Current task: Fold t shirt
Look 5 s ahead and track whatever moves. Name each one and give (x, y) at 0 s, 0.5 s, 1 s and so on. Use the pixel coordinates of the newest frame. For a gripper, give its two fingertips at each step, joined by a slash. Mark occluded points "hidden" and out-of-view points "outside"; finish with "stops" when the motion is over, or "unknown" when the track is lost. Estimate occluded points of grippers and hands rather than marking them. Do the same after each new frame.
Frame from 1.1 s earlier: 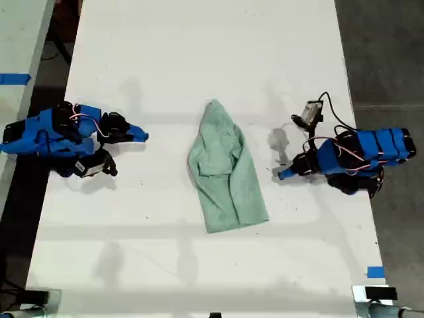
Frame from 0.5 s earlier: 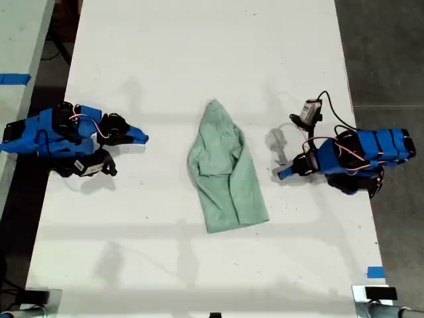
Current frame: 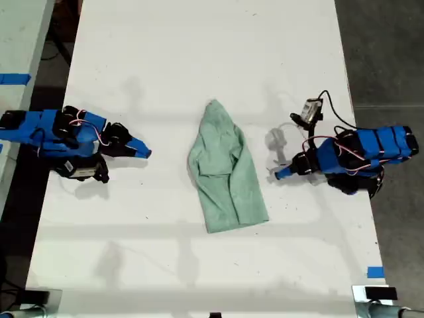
green shirt: (226, 172) (226, 172) (226, 172) (224, 173) (221, 176) (217, 178) (216, 180) (221, 160) (214, 138) (215, 130) (215, 130)
robot's left gripper: (150, 155)/(150, 155) (183, 188)/(185, 188) (197, 220)/(206, 223) (211, 226)/(221, 228) (213, 228)/(214, 229) (191, 233)/(191, 233) (191, 233)/(192, 233) (206, 185)/(206, 185) (196, 102)/(200, 102) (181, 87)/(192, 87) (129, 99)/(129, 98)
robot's right gripper: (282, 176)/(279, 176) (284, 182)/(276, 183) (276, 190)/(262, 193) (271, 198)/(258, 201) (270, 199)/(257, 202) (257, 210)/(244, 214) (245, 217)/(244, 217) (240, 182)/(238, 182) (246, 107)/(239, 107) (261, 99)/(236, 98) (291, 141)/(289, 140)

